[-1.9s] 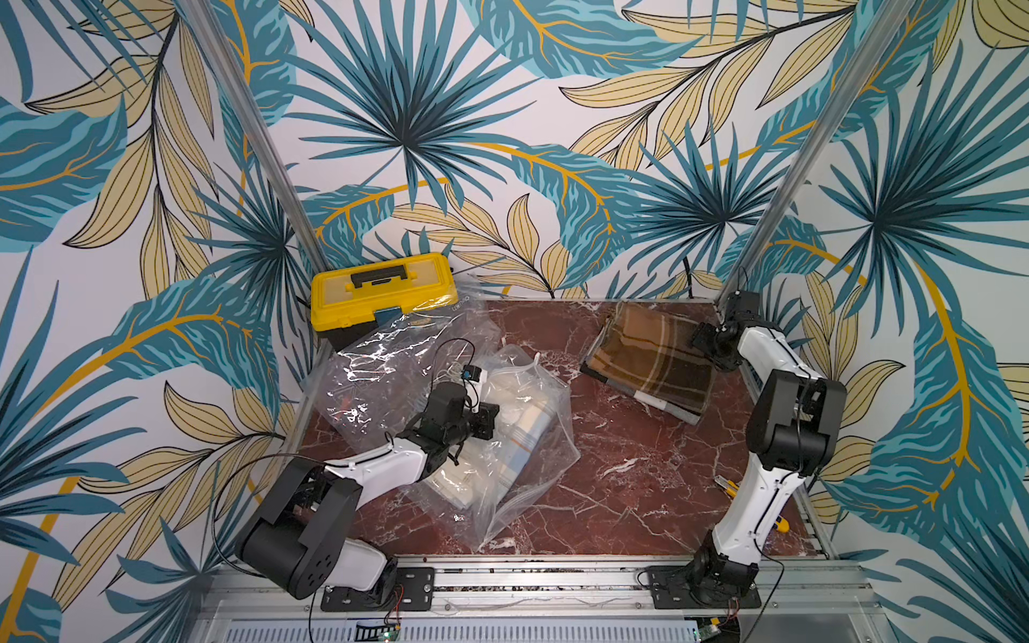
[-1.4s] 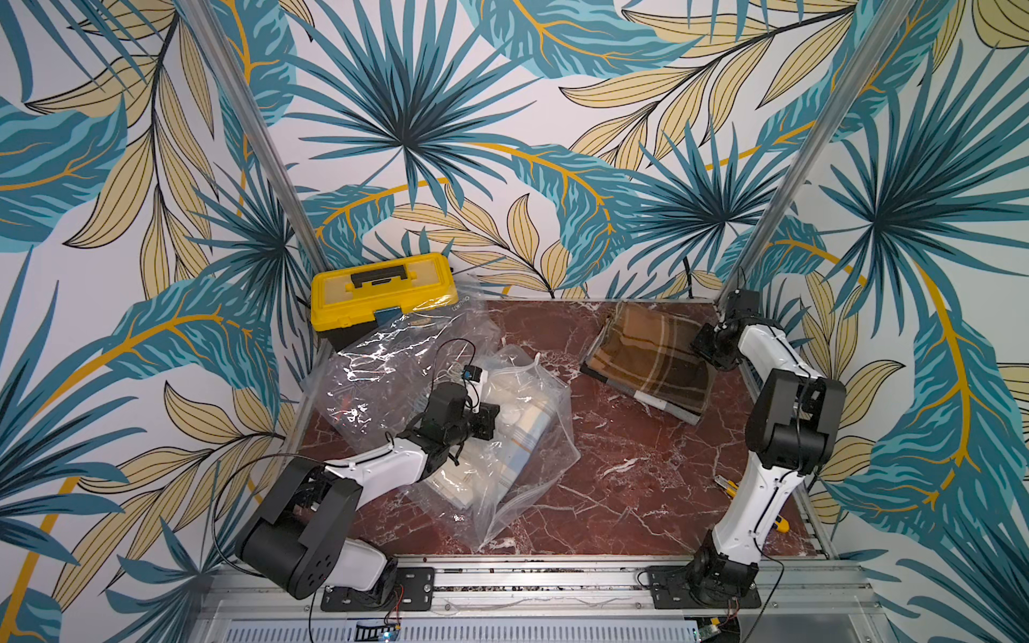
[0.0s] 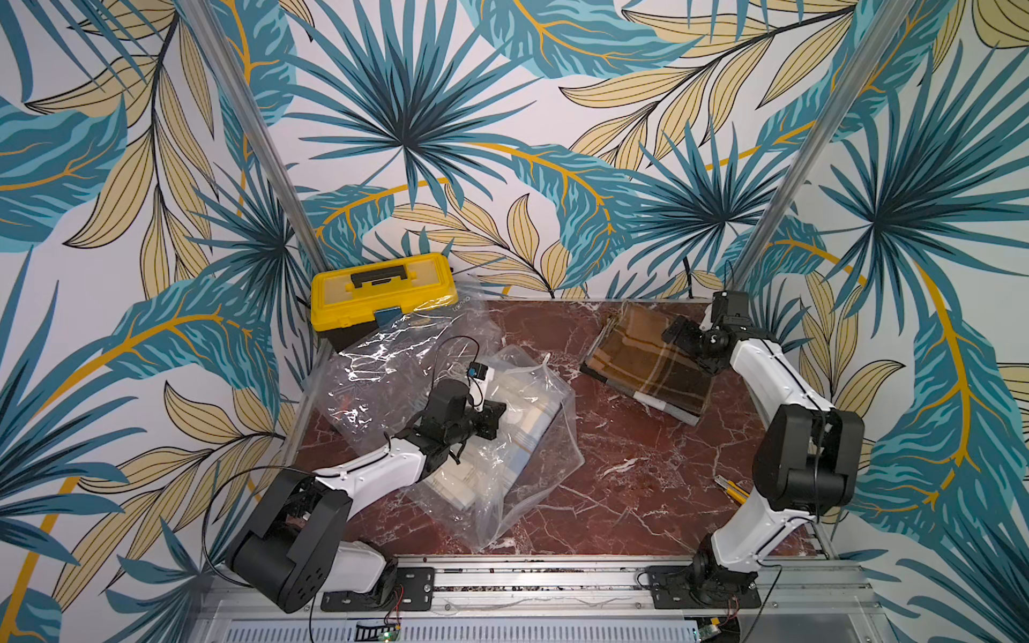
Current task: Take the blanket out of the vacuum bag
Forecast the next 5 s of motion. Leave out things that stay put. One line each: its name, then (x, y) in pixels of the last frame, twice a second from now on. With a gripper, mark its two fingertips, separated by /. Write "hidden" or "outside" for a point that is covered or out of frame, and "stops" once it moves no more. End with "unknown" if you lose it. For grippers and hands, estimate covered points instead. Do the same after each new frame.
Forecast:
clear plastic vacuum bag: (447, 410) (449, 408) (449, 407) (447, 407) (438, 408) stops
robot's left gripper: (506, 407)/(506, 407) (510, 390)/(510, 390) (507, 379)/(507, 379) (504, 376)/(504, 376) (501, 376)/(501, 376) (499, 382)/(499, 382) (500, 383)/(500, 383) (501, 385)/(501, 385) (499, 384)/(499, 384) (499, 385)/(499, 385) (490, 381)/(490, 381)
robot's right gripper: (664, 335)/(695, 355) (650, 342)/(682, 360) (578, 364)/(607, 375) (530, 412)/(560, 417) (507, 430)/(540, 434) (498, 426)/(530, 428) (497, 421)/(529, 424) (495, 425)/(528, 427) (478, 413)/(500, 418) (487, 423)/(487, 423) (501, 411)/(501, 411)

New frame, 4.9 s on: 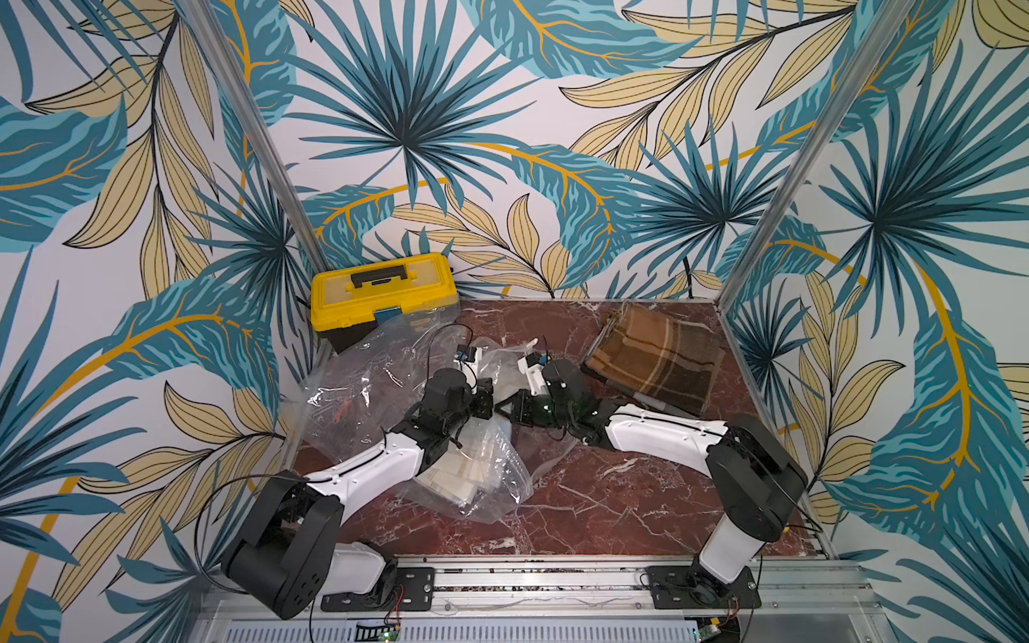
cream and blue plaid blanket: (479, 432) (505, 428) (531, 419) (555, 387) (580, 347) (605, 332) (630, 324) (654, 315) (663, 323) (668, 336) (677, 344)
robot's right gripper: (496, 408)/(496, 408) (522, 405)/(522, 405) (564, 378)/(565, 378) (585, 346)/(586, 346) (616, 302)/(616, 302) (642, 276)/(643, 276) (664, 266)/(665, 266) (684, 261)/(684, 261) (705, 306)/(706, 306) (723, 335)/(724, 335) (728, 348)/(728, 348)

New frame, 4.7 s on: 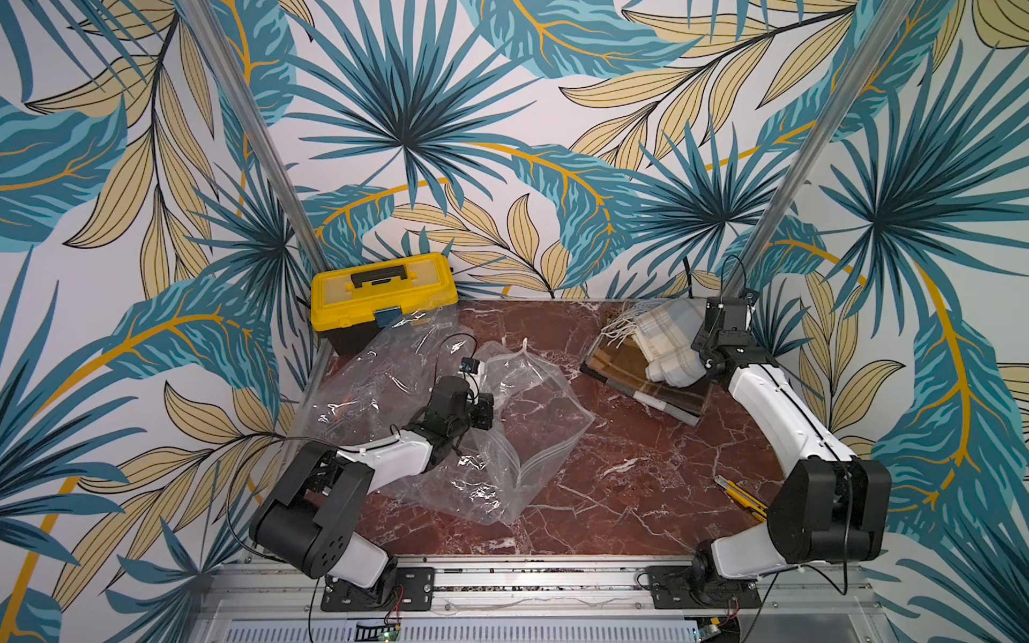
cream and blue plaid blanket: (670, 341) (682, 346) (693, 352) (704, 357) (704, 357) (703, 357) (704, 357) (704, 358) (701, 357) (688, 347) (669, 338)
robot's right gripper: (726, 337)/(727, 337) (719, 348)/(745, 357) (682, 320)/(717, 324) (646, 354)/(678, 352) (652, 359)/(684, 359) (663, 361)/(691, 363) (678, 363)/(682, 364) (674, 355)/(677, 356) (671, 336)/(674, 337) (655, 310)/(658, 311) (634, 304)/(636, 305)

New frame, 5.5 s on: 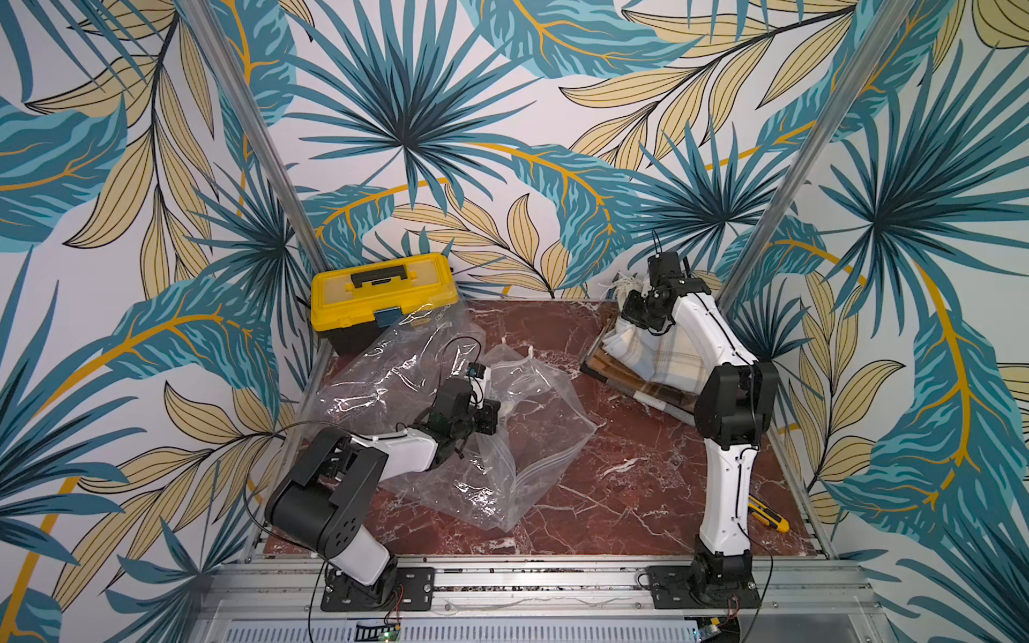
clear plastic vacuum bag: (450, 416) (450, 416) (463, 415) (471, 416) (471, 416) (471, 416) (471, 416) (473, 417) stops
robot's left gripper: (499, 405)/(499, 405) (500, 406)/(500, 406) (515, 401)/(515, 401) (518, 410)/(518, 410) (519, 411)/(519, 411) (519, 410)/(519, 410) (521, 411)/(521, 411) (520, 409)/(520, 409) (491, 378)/(525, 390) (404, 366)/(448, 368) (362, 398)/(404, 391)
robot's right gripper: (627, 318)/(629, 319) (617, 326)/(641, 336) (689, 353)/(723, 374) (700, 364)/(719, 387) (700, 369)/(721, 392) (701, 377)/(707, 384) (710, 361)/(713, 364) (692, 383)/(715, 406) (648, 339)/(682, 353) (632, 378)/(667, 386) (641, 384)/(678, 388)

